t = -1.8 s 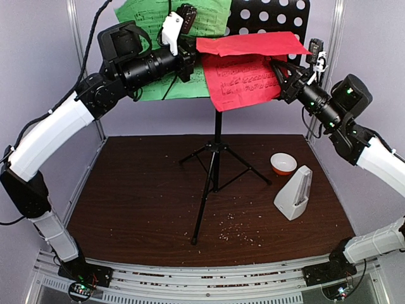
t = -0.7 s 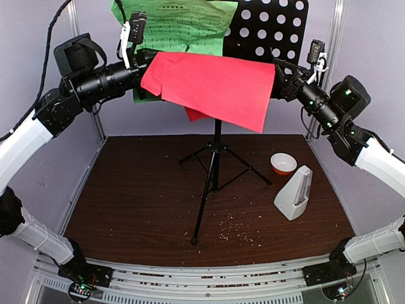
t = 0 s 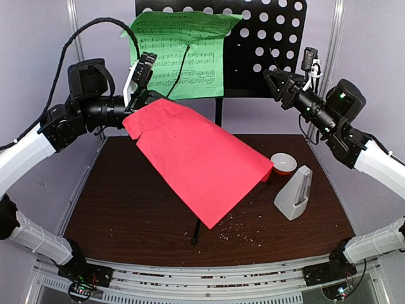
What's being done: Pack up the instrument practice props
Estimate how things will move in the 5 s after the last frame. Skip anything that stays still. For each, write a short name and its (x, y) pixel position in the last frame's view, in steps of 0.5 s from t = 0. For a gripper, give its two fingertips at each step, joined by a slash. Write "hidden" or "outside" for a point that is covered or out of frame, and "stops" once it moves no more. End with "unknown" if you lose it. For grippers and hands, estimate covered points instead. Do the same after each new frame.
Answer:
red sheet music: (197, 158) (187, 203) (183, 215) (173, 215) (160, 207) (150, 202) stops
green sheet music: (180, 54) (180, 68) (181, 68) (181, 68) (181, 68) (181, 68) (181, 68) (181, 68) (181, 68) (181, 68) (177, 64)
left gripper: (168, 108)/(168, 110) (170, 159)/(170, 162) (162, 185)/(162, 187) (151, 198)/(151, 200) (139, 202)/(138, 204) (131, 203)/(131, 205) (130, 187)/(127, 191) (118, 131)/(118, 135) (124, 98)/(129, 106) (136, 94)/(142, 102) (141, 94)/(142, 97)
right gripper: (264, 72)/(276, 70) (277, 78)/(291, 74) (284, 94)/(300, 90) (286, 103)/(304, 100) (285, 108)/(305, 105) (288, 110)/(309, 108) (292, 111)/(312, 109) (284, 115)/(302, 111) (240, 129)/(254, 116) (216, 93)/(229, 86) (189, 76)/(200, 71)

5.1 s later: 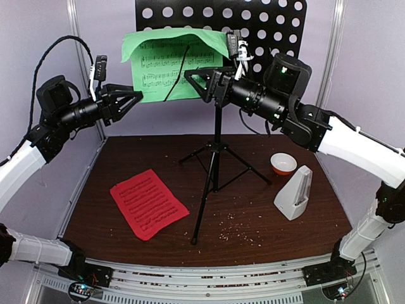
green sheet music: (177, 64) (176, 54) (175, 53) (174, 53) (170, 59) (178, 75) (154, 90) (120, 106) (106, 145) (72, 159) (99, 169)
left gripper: (142, 94)/(142, 97) (142, 94)/(142, 96) (141, 93)/(141, 96) (140, 94)/(141, 96) (140, 96)/(141, 98) (140, 96)/(140, 99) (117, 100)/(117, 103) (87, 106)/(87, 108) (75, 121)/(75, 124) (69, 133)/(69, 136) (97, 151)/(97, 154)
right gripper: (185, 74)/(197, 69) (179, 56)/(186, 55) (176, 53)/(179, 51) (173, 57)/(175, 54) (174, 58)/(176, 55) (175, 58)/(176, 55) (176, 59)/(178, 56) (177, 59)/(179, 56) (179, 60)/(182, 57) (205, 66)/(208, 62) (264, 97)/(276, 94)

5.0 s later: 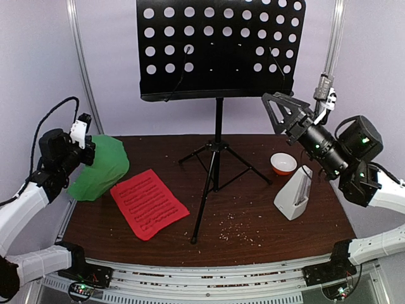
red sheet music: (149, 205) (148, 206) (178, 189) (173, 189) stops
green sheet music: (98, 168) (128, 179) (156, 199) (169, 197) stops
left gripper: (96, 151)/(96, 153) (134, 176)/(133, 178) (158, 196)/(156, 199) (149, 179)/(139, 190) (162, 168)/(160, 180) (182, 161)/(193, 170) (195, 144)/(202, 151) (204, 141)/(209, 146) (208, 141)/(211, 146) stops
right gripper: (263, 96)/(276, 94) (288, 121)/(304, 121) (283, 144)/(302, 148) (279, 146)/(299, 149) (293, 139)/(305, 136) (311, 132)/(313, 119) (307, 148)/(306, 138) (306, 153)/(304, 143) (305, 155)/(304, 145) stops

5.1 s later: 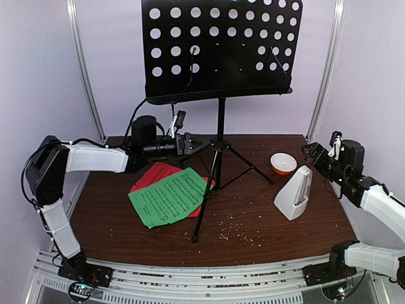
left gripper: (209, 143)/(210, 145) (206, 136)/(208, 141) (210, 140)/(211, 148) (210, 143)/(211, 149) (212, 143)/(212, 148) (213, 143)/(214, 148) (213, 143)/(214, 146) (210, 136)/(211, 139) (209, 132)/(210, 138) (210, 136)/(212, 145) (212, 139)/(213, 147)

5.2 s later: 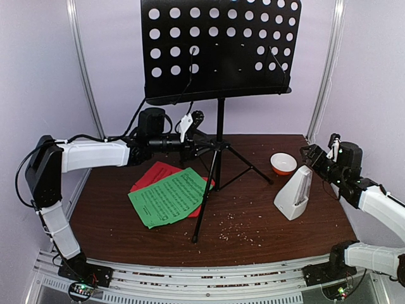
left gripper: (213, 140)/(213, 148) (215, 140)/(215, 145) (217, 139)/(217, 143) (217, 139)/(217, 143) (217, 141)/(216, 145) (217, 142)/(216, 148) (216, 144)/(215, 150) (216, 144)/(215, 149) (213, 145)/(213, 148) (209, 143)/(209, 146) (211, 165)/(210, 169)
right gripper: (303, 158)/(300, 148) (303, 159)/(300, 149) (303, 159)/(300, 149) (303, 159)/(299, 149) (302, 159)/(299, 150) (302, 159)/(299, 150) (302, 160)/(299, 150) (302, 160)/(299, 150) (302, 160)/(299, 150) (298, 146)/(298, 141) (265, 151)/(269, 148)

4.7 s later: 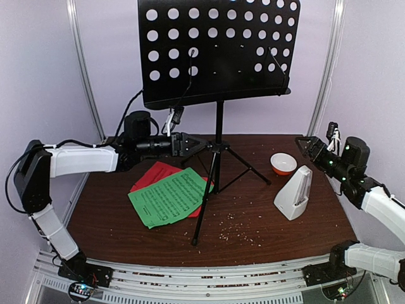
red sheet music: (173, 189) (173, 189) (173, 189) (173, 189) (173, 189) (173, 189) (173, 190) (176, 192) (179, 195) stops
green sheet music: (170, 198) (170, 198) (170, 198) (170, 198) (170, 198) (170, 198) (171, 198) (174, 200) (176, 202) stops
black tripod music stand: (220, 107) (220, 107) (218, 107) (217, 106) (218, 104) (220, 103) (223, 104) (225, 107) (227, 110) stops
left gripper: (208, 142)/(208, 145) (212, 176)/(211, 180) (213, 184)/(210, 189) (215, 185)/(211, 190) (215, 183)/(211, 187) (215, 179)/(212, 183) (219, 176)/(216, 181) (221, 178)/(218, 182) (223, 179)/(220, 183) stops
right gripper: (296, 141)/(298, 137) (252, 155)/(256, 152) (242, 167)/(247, 162) (240, 167)/(245, 163) (241, 164)/(245, 161) (242, 167)/(246, 164) (242, 169)/(247, 165) (243, 167)/(251, 163) (244, 165)/(254, 160) (242, 160)/(255, 154) (234, 144)/(245, 136)

